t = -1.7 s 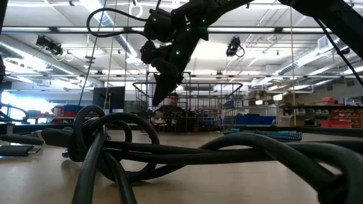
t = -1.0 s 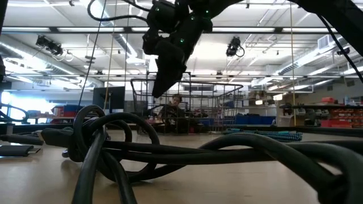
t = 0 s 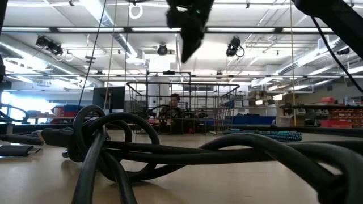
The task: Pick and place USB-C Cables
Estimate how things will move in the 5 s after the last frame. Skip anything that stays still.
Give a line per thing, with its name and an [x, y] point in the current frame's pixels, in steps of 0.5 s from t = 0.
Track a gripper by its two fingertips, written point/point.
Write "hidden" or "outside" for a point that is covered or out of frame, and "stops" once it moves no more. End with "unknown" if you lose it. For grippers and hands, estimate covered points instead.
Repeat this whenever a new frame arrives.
red cable: hidden hidden hidden [196, 47] [199, 75] [183, 102] [197, 100] [195, 102] [196, 108] [196, 115] [195, 121]
robot's left gripper: outside outside outside [191, 49]/[191, 49] [191, 77]/[192, 77] [175, 101]/[175, 101] [191, 100]/[192, 100] [186, 102]/[187, 101] [188, 107]/[188, 106] [185, 115]/[186, 115] [186, 120]/[187, 120]
robot's right gripper: [184, 61]/[185, 62] [234, 46]/[238, 47] [254, 12]/[258, 14] outside outside stops

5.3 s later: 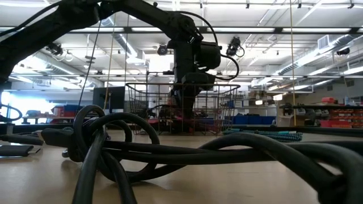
robot's left gripper: [185, 120]/[188, 119] [189, 113]/[193, 112] [188, 64]/[192, 56] outside outside outside outside outside outside outside outside
robot's right gripper: outside outside outside outside outside [284, 6]/[286, 15] [277, 60]/[280, 69] [282, 105]/[285, 111] [275, 126]/[278, 135] [265, 115]/[269, 125] [273, 138]/[275, 144]

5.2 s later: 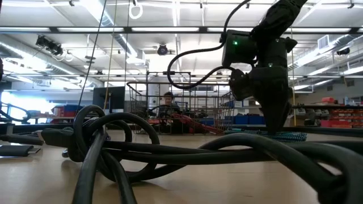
teal braided cable: [267, 135] [263, 135] [230, 55] hidden hidden [194, 11] [191, 43] [187, 82] [189, 114] [191, 116] [194, 120]
robot's right gripper: [273, 140]/[275, 144] [274, 141]/[274, 142] [222, 25]/[222, 26] outside outside [199, 7]/[199, 8] [185, 48]/[185, 49] [193, 88]/[193, 88] [199, 114]/[199, 114] [197, 113]/[197, 114] [197, 85]/[197, 86]

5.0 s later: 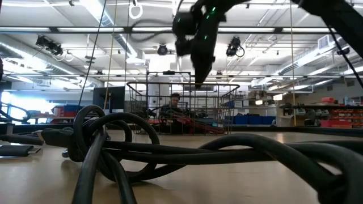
dark green braided cable: [76, 132] [76, 132] [76, 132] [76, 132] [76, 132] [76, 132] [76, 132] [76, 132] [76, 132] [74, 127] [89, 82]
robot's left gripper: outside outside [126, 31]/[132, 31] [69, 54]/[71, 54] [55, 93]/[69, 94] [55, 117]/[76, 116] [63, 117]/[82, 116] [64, 125]/[83, 125] [63, 137]/[80, 138] [66, 135]/[67, 136] [81, 86]/[83, 86]
robot's right gripper: [197, 85]/[197, 86] [231, 24]/[233, 25] outside outside [240, 3]/[242, 5] outside/[240, 2] outside outside stops

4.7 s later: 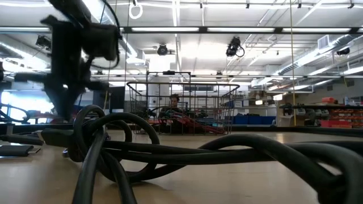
dark green braided cable: [68, 118] [103, 58] [137, 23] [173, 56] [186, 82] [187, 103] [191, 114] stops
robot's left gripper: [61, 119]/[63, 120] [104, 61]/[105, 61] [138, 25]/[139, 25] [182, 51]/[182, 51] [182, 85]/[182, 85] [182, 104]/[182, 104] [189, 117]/[189, 117] [188, 122]/[188, 122] [194, 105]/[197, 104] [160, 78]/[166, 78] [149, 33]/[157, 32]

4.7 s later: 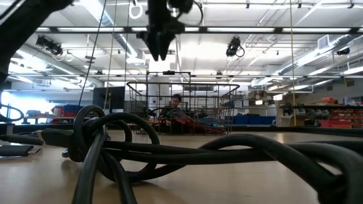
dark purple braided cable: [64, 138] [64, 138] [64, 138] [64, 138] [64, 138] [64, 138] [68, 137] [99, 108] [163, 34] [178, 35] [191, 78]
robot's left gripper: [157, 62]/[163, 61] [144, 23]/[151, 21] [115, 37]/[116, 32] [68, 84]/[59, 79] [72, 116]/[61, 114] [60, 139]/[42, 141] [78, 142]/[63, 144] [84, 134]/[83, 134] [164, 38]/[164, 38] [181, 36]/[182, 36] [192, 79]/[192, 79]
robot's right gripper: outside outside outside outside outside [228, 1]/[229, 5] outside/[228, 4] outside outside outside outside

